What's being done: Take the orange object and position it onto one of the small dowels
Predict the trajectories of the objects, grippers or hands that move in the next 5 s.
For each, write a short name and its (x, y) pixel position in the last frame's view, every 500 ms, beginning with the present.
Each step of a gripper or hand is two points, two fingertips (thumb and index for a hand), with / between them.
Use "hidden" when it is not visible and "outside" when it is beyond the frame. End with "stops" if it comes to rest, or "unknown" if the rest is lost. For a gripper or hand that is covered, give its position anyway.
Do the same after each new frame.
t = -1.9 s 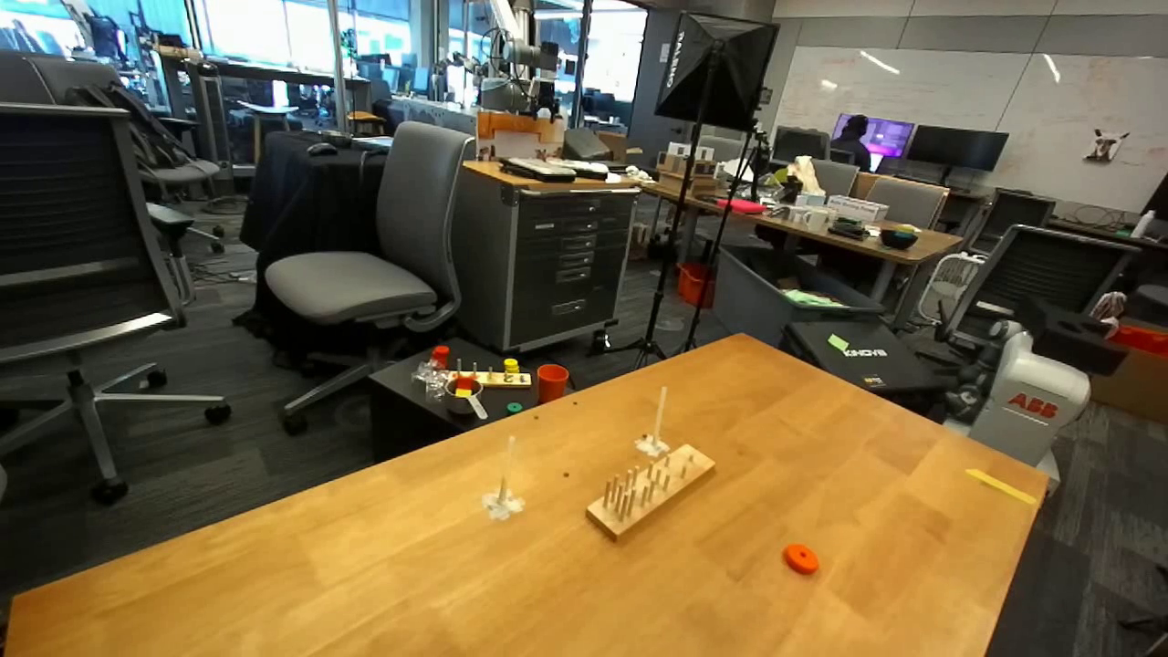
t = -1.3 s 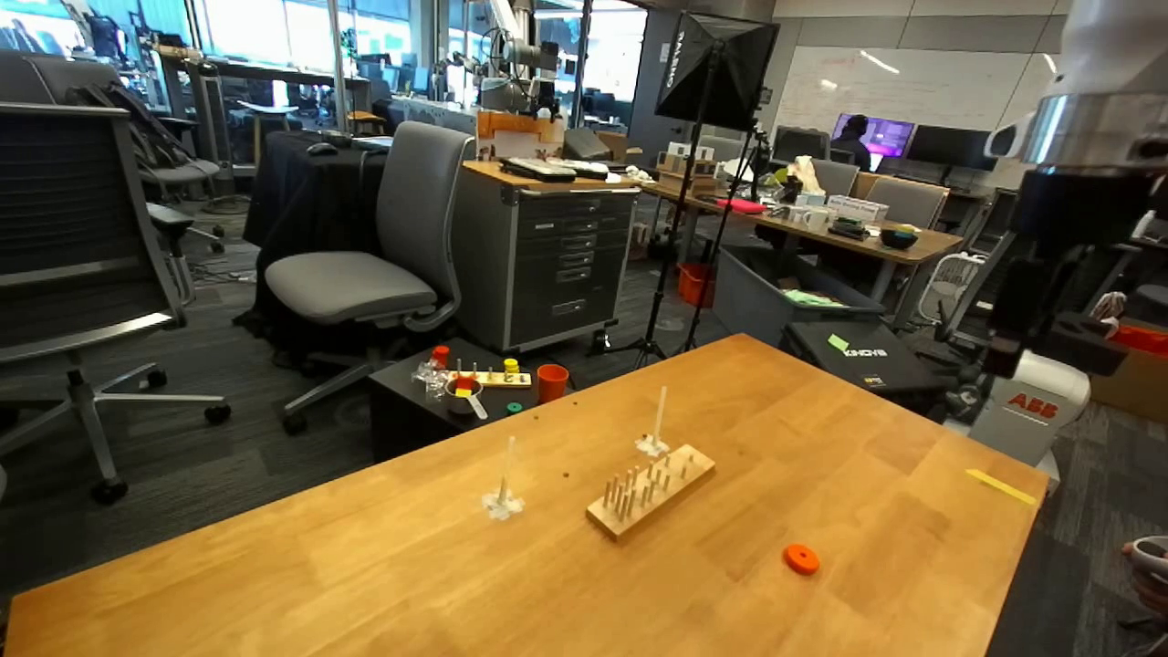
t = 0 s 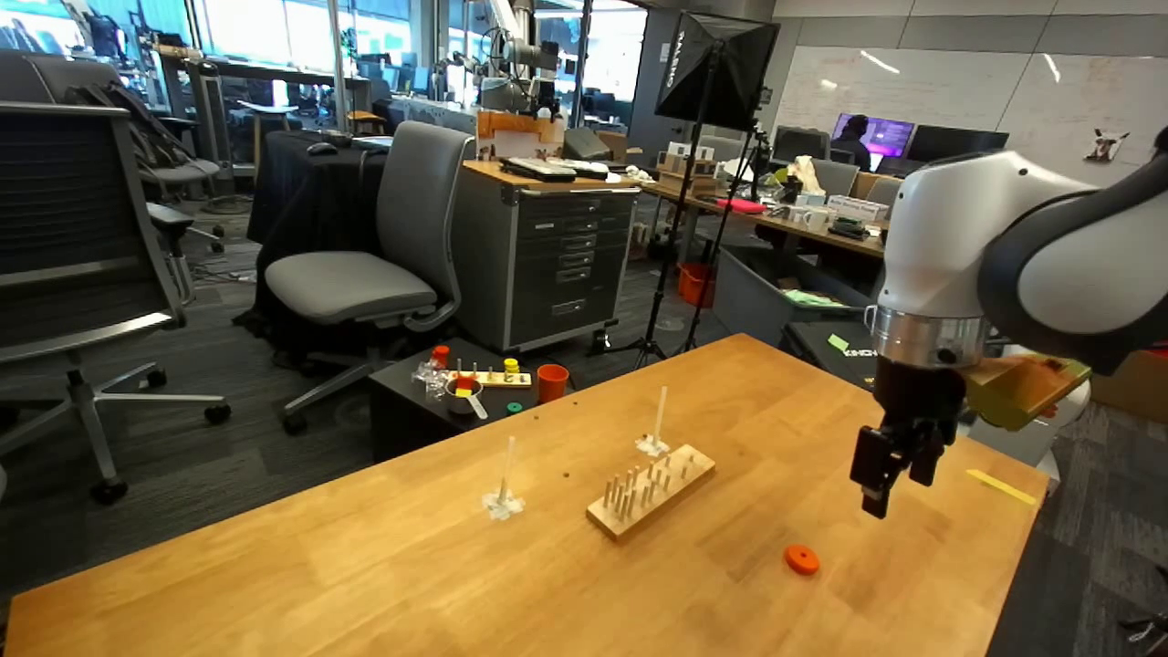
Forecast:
orange disc: (801, 558) (801, 558) (801, 558) (801, 558) (802, 558) (803, 558) (794, 519) (785, 477) (739, 438) (710, 435) (692, 455)
human hand: outside outside outside outside outside outside outside (1137, 469)/(1119, 482) (1102, 464)/(1077, 478) (1093, 479)/(1066, 493) (1090, 482)/(1064, 496)
gripper: (918, 481)/(875, 511) (860, 509)/(815, 540) (835, 524)/(788, 554) (835, 537)/(784, 562) (833, 539)/(781, 563) (815, 550)/(784, 564) (815, 533)/(791, 542) (796, 476)/(773, 482) (748, 434)/(725, 439) (716, 427)/(693, 432) (700, 451)/(677, 456)

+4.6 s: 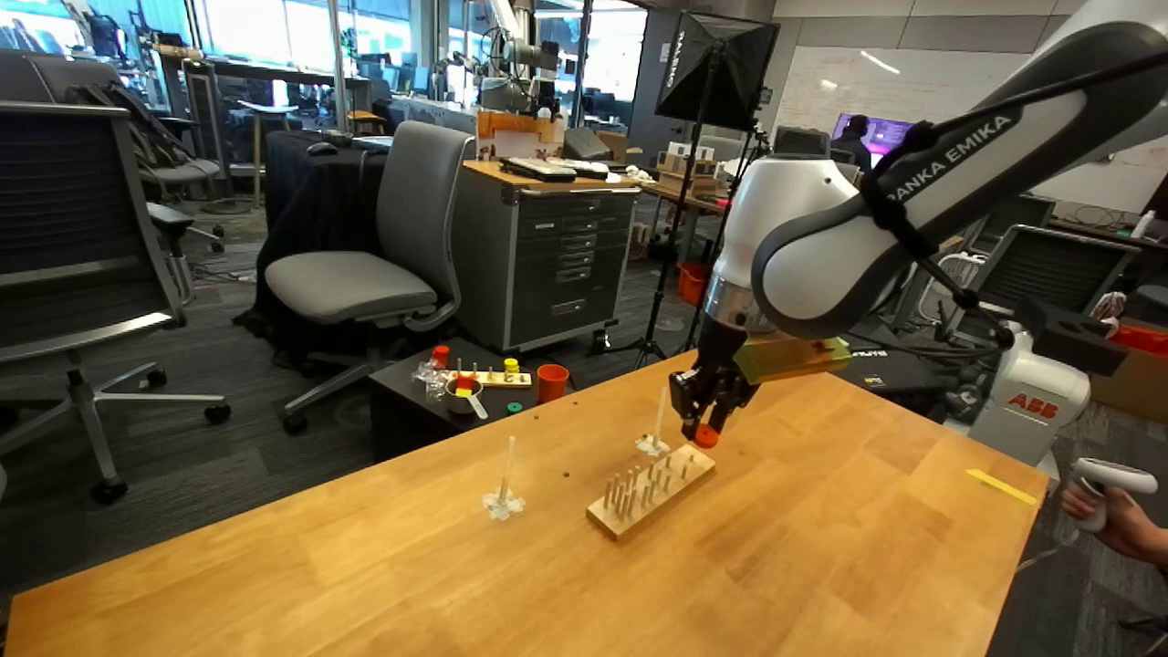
orange disc: (704, 434) (689, 458) stops
gripper: (712, 430)/(690, 436) (698, 453)/(675, 458) (690, 456)/(668, 461) (690, 457)/(668, 463) (692, 454)/(669, 460) (696, 451)/(673, 456) (696, 452)/(673, 457) (694, 455)/(671, 459) (695, 457)/(672, 461) (698, 455)/(675, 459) (717, 461)/(671, 470)

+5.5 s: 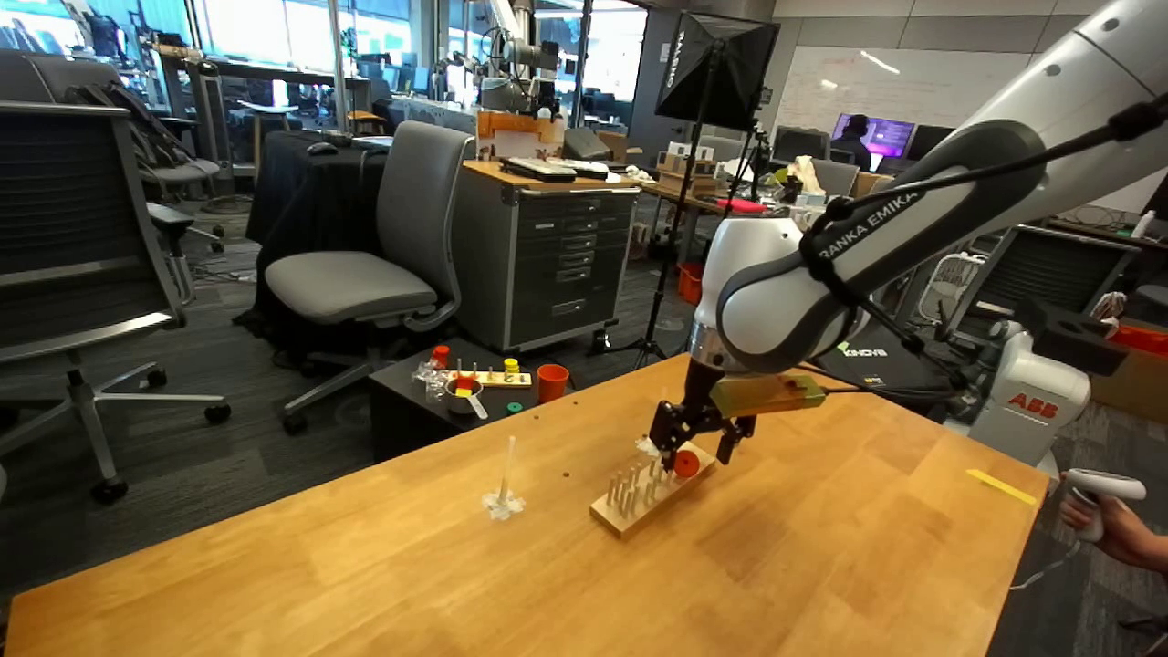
human hand: (1084, 495)/(1062, 509) (1092, 485)/(1070, 500) (1104, 482)/(1086, 496) (1116, 484)/(1096, 498) (1130, 485)/(1111, 500) (1127, 492)/(1107, 507) (1119, 495)/(1099, 509) (1115, 496)/(1094, 510) (1113, 496)/(1093, 511) (1112, 489)/(1092, 503) (1112, 481)/(1092, 496)
gripper: (721, 461)/(669, 470) (721, 454)/(669, 461) (727, 448)/(676, 455) (733, 441)/(682, 447) (740, 444)/(688, 450) (747, 447)/(695, 454) (753, 454)/(701, 462) (754, 454)/(701, 462) (759, 451)/(706, 459) (763, 450)/(710, 457) (756, 439)/(703, 445)

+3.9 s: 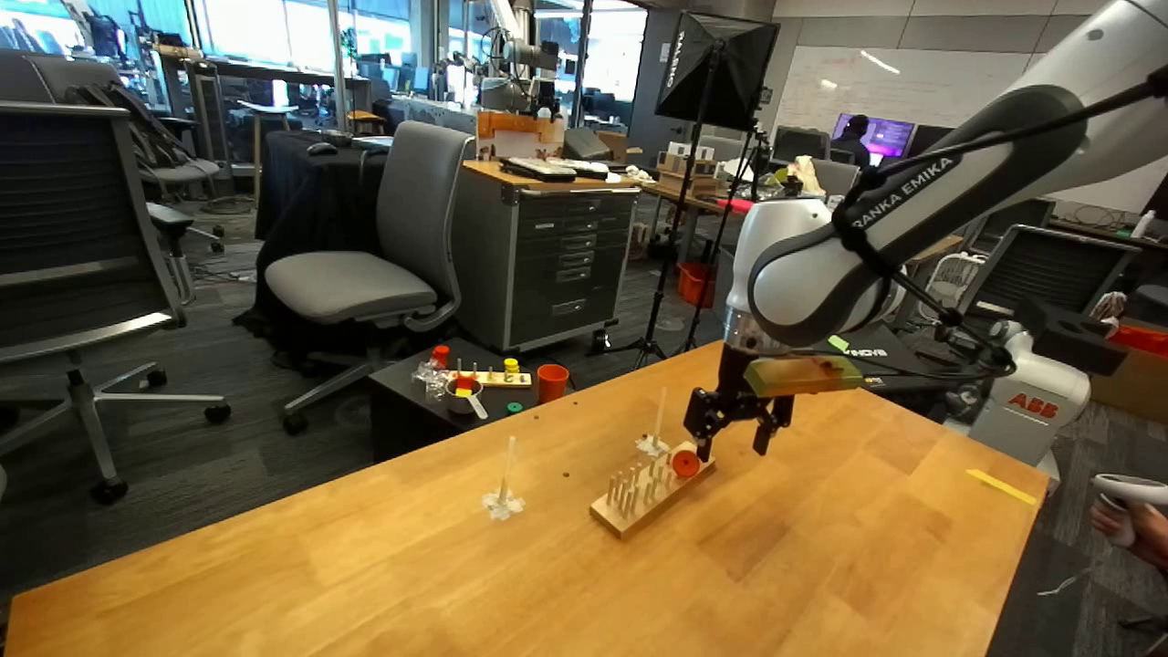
human hand: (1113, 498)/(1093, 513) (1113, 491)/(1092, 505) (1112, 483)/(1092, 498) (1109, 483)/(1089, 498) (1101, 494)/(1081, 511) (1097, 501)/(1076, 517) (1093, 508)/(1072, 522) (1090, 506)/(1070, 521) (1091, 492)/(1071, 507) (1090, 489)/(1070, 505) (1094, 507)/(1073, 522)

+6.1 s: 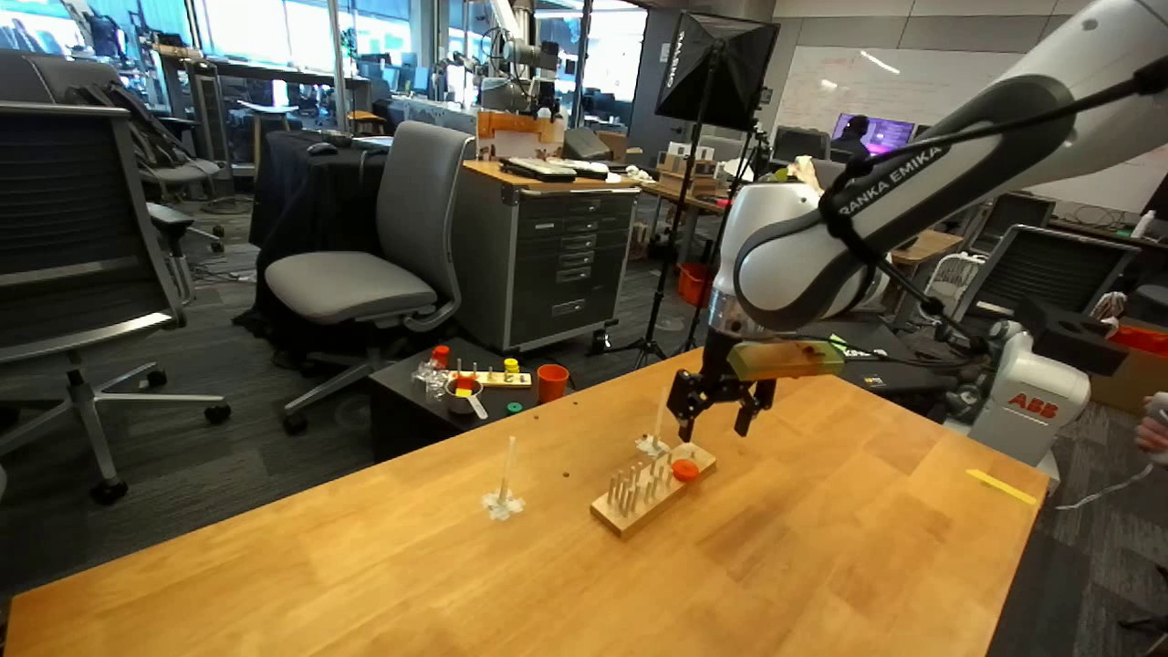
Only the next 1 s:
gripper: (739, 435)/(687, 442) (741, 386)/(685, 390) (813, 425)/(760, 445)

